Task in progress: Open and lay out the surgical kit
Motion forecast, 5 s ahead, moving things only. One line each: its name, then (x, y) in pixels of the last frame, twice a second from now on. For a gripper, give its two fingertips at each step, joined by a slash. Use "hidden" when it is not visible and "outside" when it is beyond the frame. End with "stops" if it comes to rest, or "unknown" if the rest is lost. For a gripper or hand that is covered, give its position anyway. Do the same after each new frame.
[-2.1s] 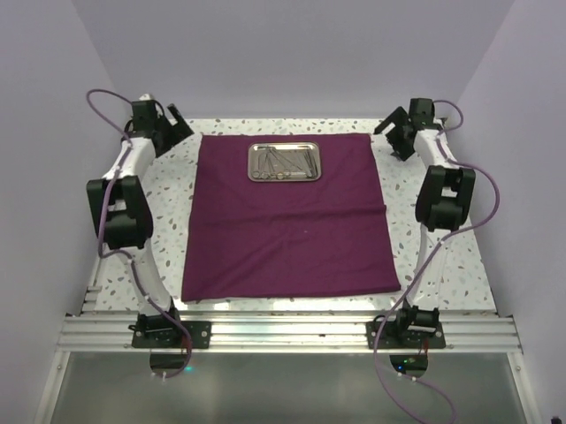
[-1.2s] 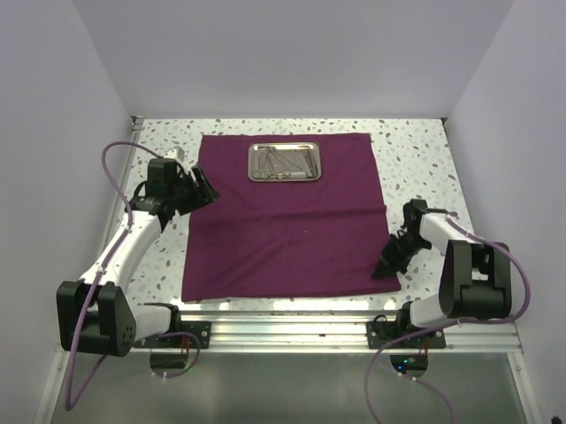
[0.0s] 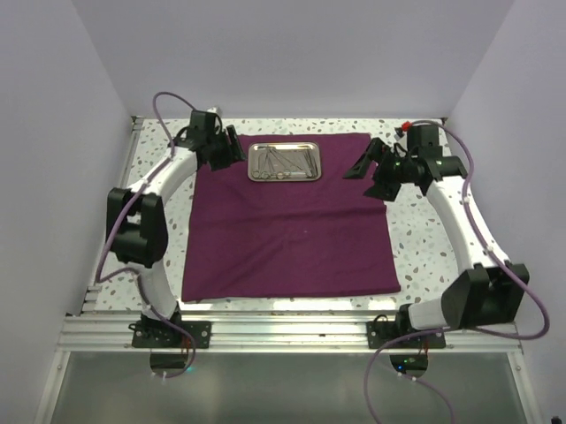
purple cloth: (289, 215) (289, 215) (289, 215) (289, 215) (289, 215) (289, 215) (289, 214) (289, 208) (289, 205) stops
steel instrument tray: (284, 162) (284, 162) (284, 162) (284, 162) (284, 162) (284, 166) (285, 178) stops
broad steel tweezers: (310, 163) (310, 163) (310, 163) (310, 163) (310, 163) (311, 167) (314, 179) (313, 180) (312, 179) stops
steel scissors: (264, 164) (264, 164) (264, 164) (264, 164) (263, 164) (263, 168) (263, 179) stops
thin steel tweezers: (308, 163) (308, 163) (308, 163) (308, 163) (308, 163) (308, 167) (310, 179) (310, 179) (307, 178) (303, 176) (302, 176)
ring-handled steel forceps: (274, 164) (274, 164) (274, 164) (274, 164) (274, 164) (274, 168) (275, 179) stops
ring-handled steel forceps: (284, 163) (284, 163) (284, 163) (284, 163) (284, 163) (283, 166) (285, 178) stops
flat steel scalpel handle: (313, 162) (313, 162) (313, 162) (313, 162) (313, 162) (314, 167) (316, 179) (316, 180) (315, 179) stops
robot's left gripper: (230, 165)/(246, 159) (239, 156)/(252, 152) (241, 165)/(253, 161) (242, 165)/(253, 161) (246, 165)/(253, 163) (250, 165)/(250, 165) (246, 184)/(246, 184) (250, 188)/(250, 188) (251, 174)/(251, 174) (238, 163)/(254, 160) (251, 169)/(263, 168)
robot's right gripper: (345, 177)/(364, 193) (335, 141)/(340, 145) (326, 163)/(332, 166) (321, 159)/(326, 162) (318, 162)/(319, 163) (321, 166)/(321, 166) (326, 182)/(326, 182) (327, 193)/(327, 193) (322, 176)/(327, 178) (321, 168)/(344, 176) (320, 148)/(327, 151)

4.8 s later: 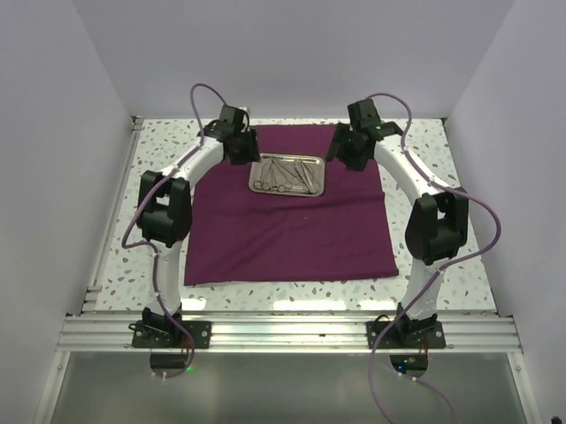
broad steel tweezers: (309, 177) (309, 177) (309, 177) (309, 177) (309, 177) (310, 177) (311, 177) (312, 177) (341, 231) (352, 255) (352, 257)
robot's left gripper: (247, 163)/(260, 161) (243, 182)/(254, 181) (237, 188)/(248, 187) (236, 188)/(246, 187) (236, 188)/(246, 187) (236, 188)/(246, 187) (236, 188)/(246, 187) (237, 186)/(246, 185) (241, 177)/(257, 176) (255, 169)/(268, 168) (264, 165)/(275, 164)
robot's right gripper: (328, 161)/(345, 168) (309, 159)/(315, 160) (316, 174)/(319, 174) (317, 174)/(320, 174) (310, 161)/(316, 162) (308, 174)/(314, 175) (311, 177)/(311, 177) (311, 172)/(311, 172) (345, 226)/(345, 226) (337, 258)/(355, 262) (334, 224)/(354, 229)

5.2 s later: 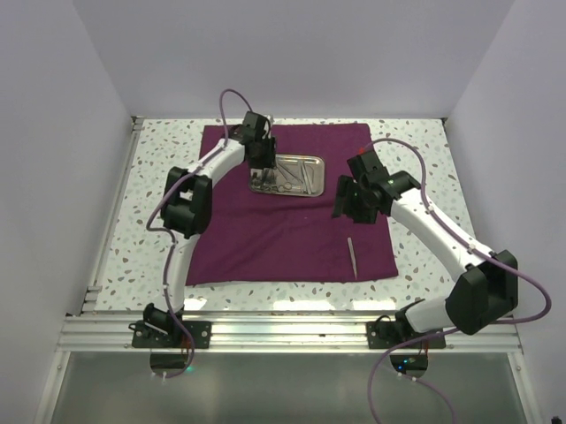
steel scissors: (264, 175) (266, 175) (267, 175) (254, 198) (237, 234) (229, 250) stops
robot's left gripper: (264, 168)/(275, 168) (270, 166)/(273, 166) (273, 166)/(274, 166) (259, 153)/(260, 153) (233, 217)/(239, 217) (213, 231)/(235, 230) (213, 234)/(234, 232) (214, 232)/(234, 230) (215, 232)/(233, 231) stops
robot's right gripper: (333, 216)/(354, 220) (341, 220)/(358, 223) (344, 218)/(358, 221) (331, 200)/(345, 203) (302, 164)/(311, 166) (305, 165)/(309, 166) (305, 164)/(310, 166) (309, 167)/(314, 169) (300, 164)/(309, 167) (289, 168)/(300, 170) (300, 173)/(302, 174)

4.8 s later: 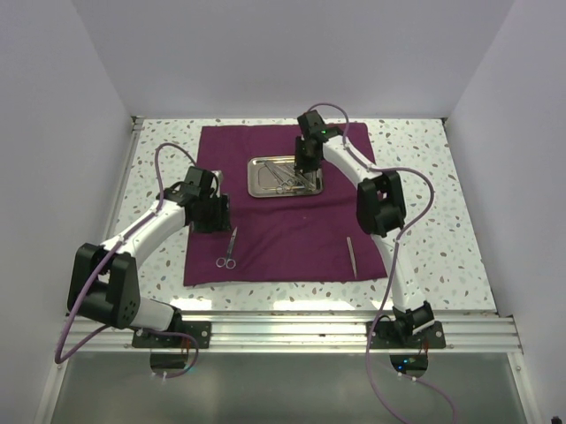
thin steel tweezers: (303, 178) (302, 179) (312, 176) (338, 225) (349, 250) (344, 251) stops
ring-handled steel forceps: (284, 176) (284, 176) (284, 176) (284, 176) (285, 176) (286, 176) (288, 177) (294, 177) stops
robot's left gripper: (213, 231)/(230, 230) (213, 231)/(229, 230) (215, 202)/(242, 201) (245, 173)/(269, 170) (262, 171)/(286, 170) (271, 172)/(290, 172) (273, 174)/(273, 174) (275, 173)/(275, 173) (269, 160)/(284, 160) (268, 187)/(283, 188) (268, 193)/(279, 194)
robot's right gripper: (296, 172)/(303, 173) (301, 173)/(303, 173) (311, 169)/(313, 169) (346, 232)/(348, 232) (340, 242)/(365, 243) (341, 226)/(368, 228) (343, 229)/(371, 229) (342, 225)/(370, 226) (334, 208)/(363, 209) (336, 214)/(365, 215) (337, 213)/(366, 214)

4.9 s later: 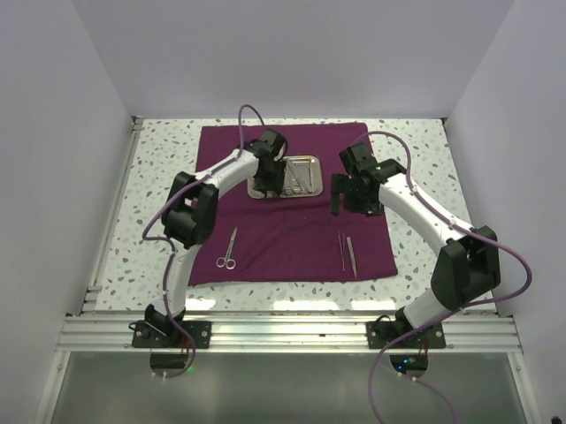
robot's left gripper: (267, 193)/(280, 194) (276, 193)/(280, 193) (277, 189)/(277, 189) (276, 179)/(291, 180) (283, 190)/(294, 191) (283, 190)/(293, 192) (284, 190)/(293, 192) (288, 188)/(296, 190) (289, 188)/(297, 190) (289, 190)/(296, 192) (270, 192)/(275, 193)

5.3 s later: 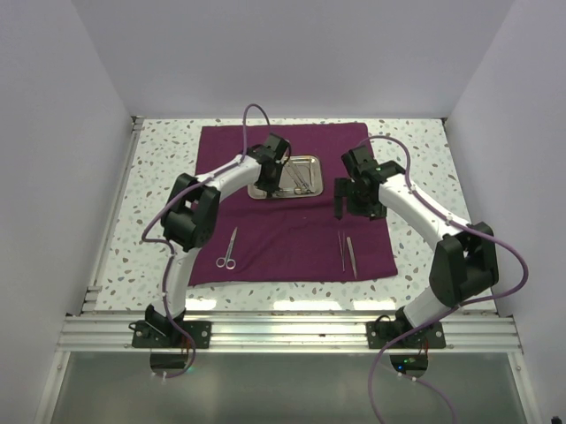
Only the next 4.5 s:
ring-handled steel forceps: (277, 179) (277, 179) (272, 180) (241, 222) (235, 248) (233, 259) stops
flat steel scalpel handle: (312, 177) (312, 177) (312, 177) (312, 177) (312, 177) (312, 177) (313, 177) (333, 169) (349, 217) (358, 267)
robot's left gripper: (268, 192)/(269, 192) (269, 192)/(269, 192) (268, 189)/(268, 189) (237, 237)/(237, 237) (215, 263)/(240, 266) (211, 264)/(237, 265) (219, 245)/(243, 247) (249, 200)/(269, 202) (276, 184)/(292, 186) (288, 185)/(304, 186)
robot's right gripper: (341, 217)/(370, 218) (343, 219)/(372, 220) (331, 198)/(359, 200) (311, 170)/(337, 173) (297, 166)/(316, 168) (301, 168)/(315, 169) (311, 170)/(311, 170) (337, 159)/(337, 159) (357, 251)/(359, 252) (350, 247)/(365, 249)

